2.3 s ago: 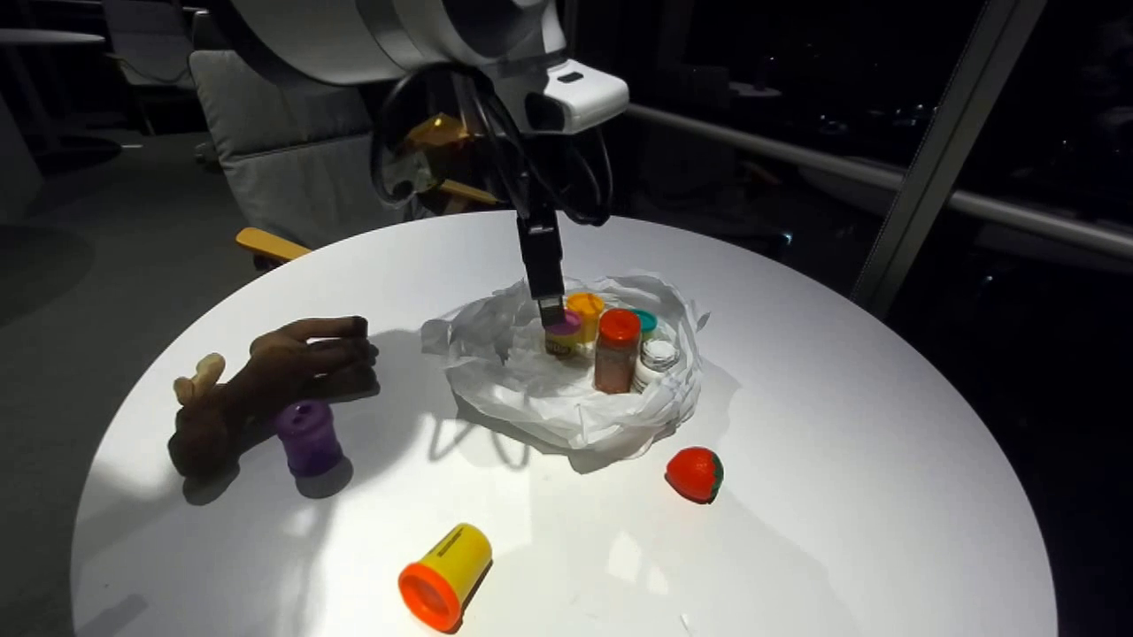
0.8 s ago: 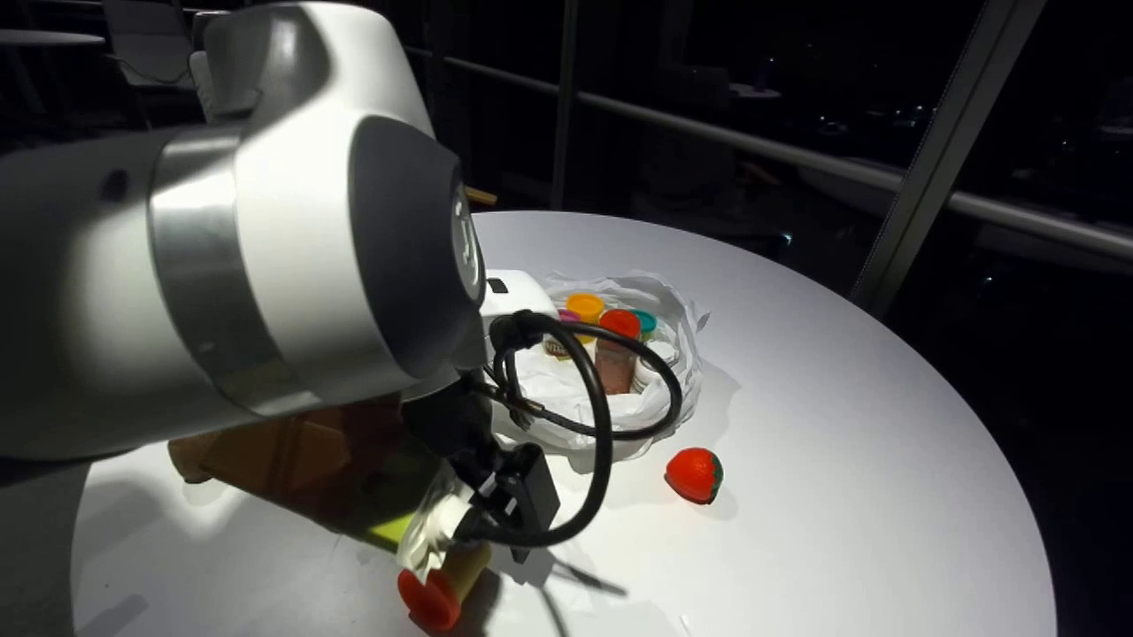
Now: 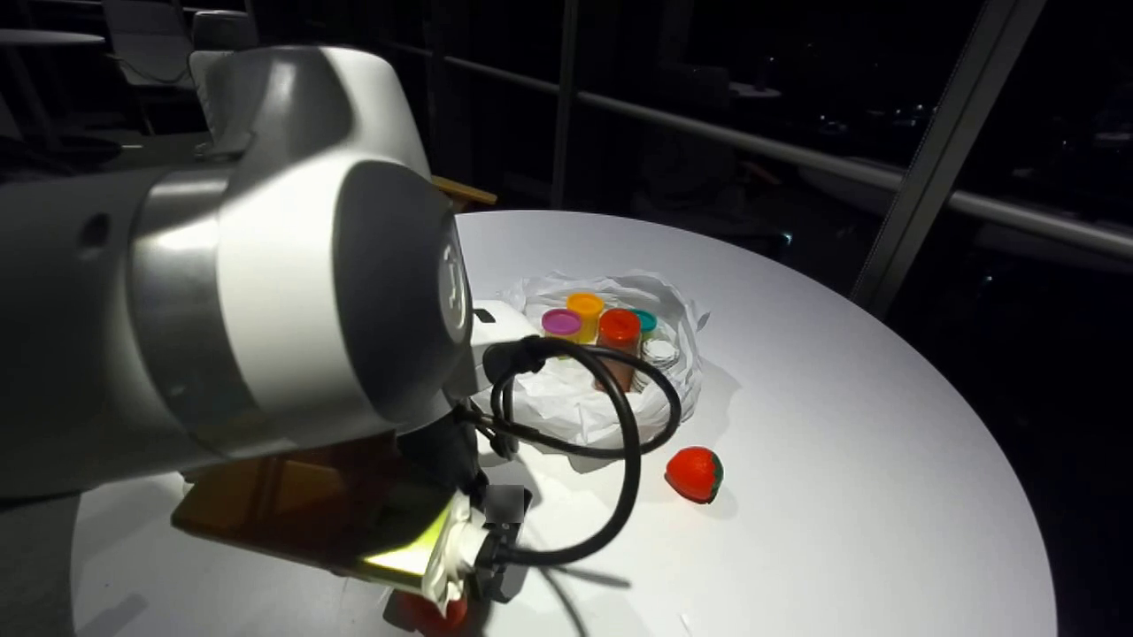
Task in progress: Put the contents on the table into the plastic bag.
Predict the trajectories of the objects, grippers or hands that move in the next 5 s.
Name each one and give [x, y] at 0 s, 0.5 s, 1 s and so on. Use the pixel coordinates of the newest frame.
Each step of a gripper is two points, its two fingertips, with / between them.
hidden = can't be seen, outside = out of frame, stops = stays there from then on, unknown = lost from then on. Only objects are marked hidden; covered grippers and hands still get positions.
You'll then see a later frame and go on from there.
yellow tub with orange lid: [446, 577] [437, 454] [460, 287] [521, 329] [547, 354] stops
gripper: [480, 587]/[431, 576] [465, 465]/[428, 451] [481, 310]/[461, 293] [543, 360]/[533, 340] [571, 357]/[559, 320] [630, 347]/[615, 286] [687, 414]/[689, 339] [671, 468]/[684, 401] [682, 521]/[699, 452] [681, 518]/[693, 476] [716, 451]/[724, 414]

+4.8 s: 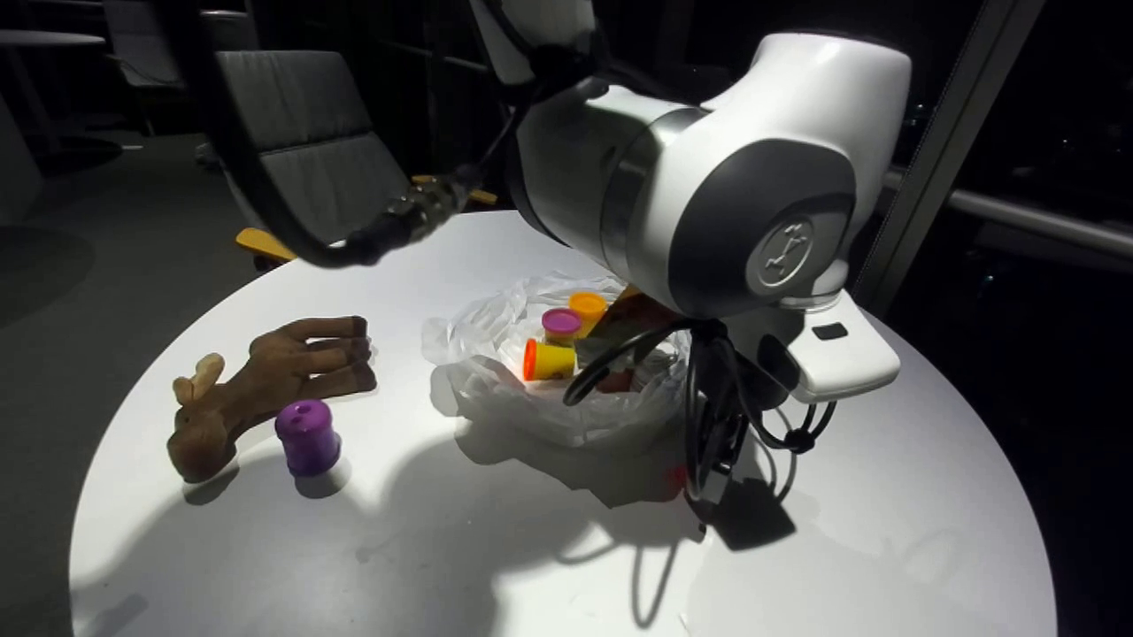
red toy strawberry: [690, 478] hidden hidden hidden [530, 306] stops
gripper: [702, 507]/[712, 469] [669, 325]/[674, 290] [559, 255]/[563, 223] [559, 289]/[564, 254] [570, 279]/[579, 223] [532, 292]/[542, 238] [380, 327]/[392, 276] [308, 379]/[312, 325] [300, 436]/[299, 375] [306, 452]/[300, 391] [301, 465]/[296, 430]

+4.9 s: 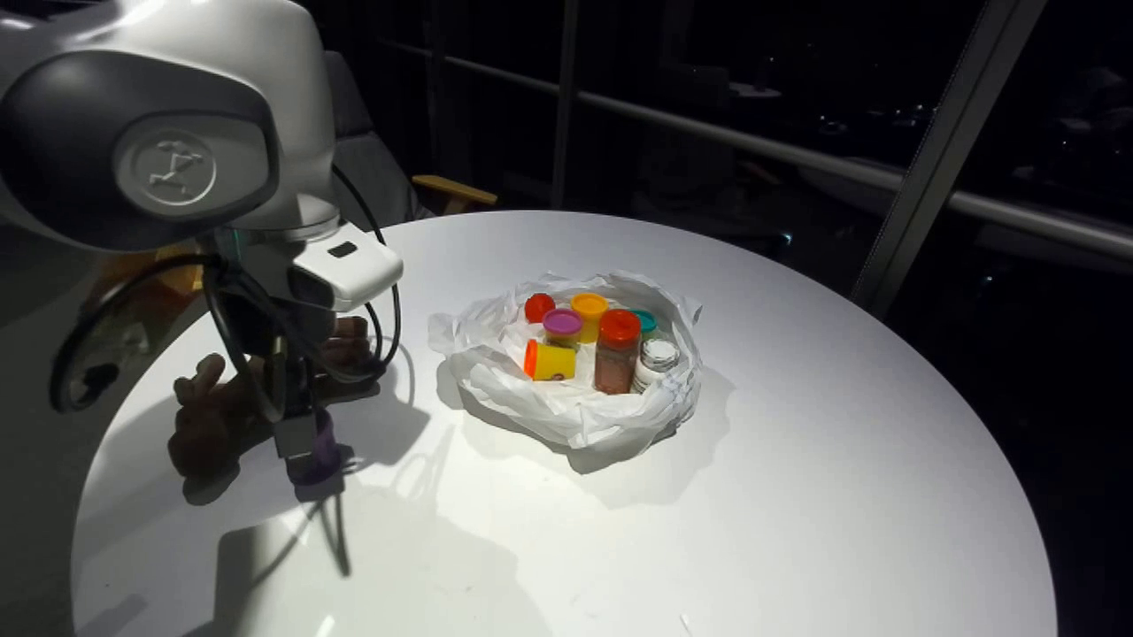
purple plastic container: [310, 446] [348, 391] [437, 376] [530, 365] [575, 365] [577, 372] stops
brown plush moose: [269, 393] [269, 393] [269, 393] [269, 393] [269, 393] [269, 393] [269, 393] [269, 393] [269, 393] [269, 393] [321, 349]
gripper: [301, 466]/[297, 429] [337, 417]/[331, 384] [507, 298]/[499, 272] [569, 345]/[565, 319] [569, 398]/[569, 370] [570, 381]/[572, 334] [503, 284]/[497, 242] [315, 277]/[300, 240] [247, 367]/[208, 334] [288, 397]/[240, 369] [303, 410]/[267, 389]

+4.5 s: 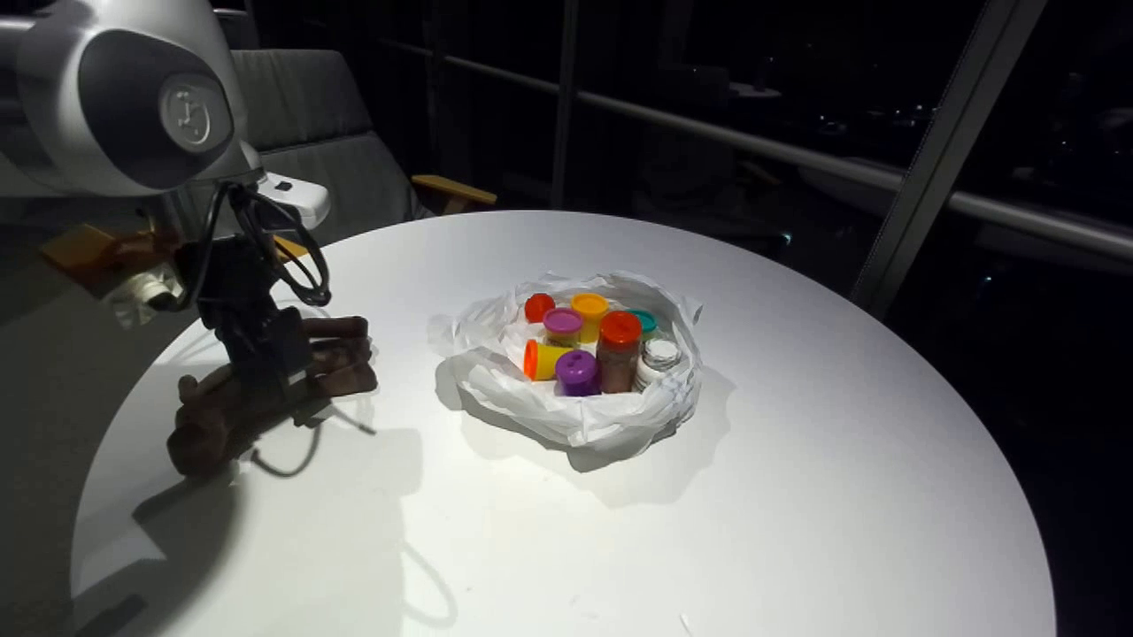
brown plush moose: [269, 393] [325, 346] [381, 300] [457, 255] [545, 238] [552, 284] [561, 304] [570, 325] stops
spice jar with red lid: [618, 354] [618, 354] [618, 354] [618, 354] [618, 355] [617, 362] [614, 386] [611, 409] stops
gripper: [292, 397]/[244, 368] [302, 409]/[268, 389] [347, 353]/[336, 346] [475, 244]/[469, 238] [557, 238]/[551, 232] [555, 298]/[550, 292] [568, 326]/[554, 309] [588, 219]/[558, 186] [495, 174]/[466, 155] [279, 253]/[271, 230] [253, 287]/[248, 256]

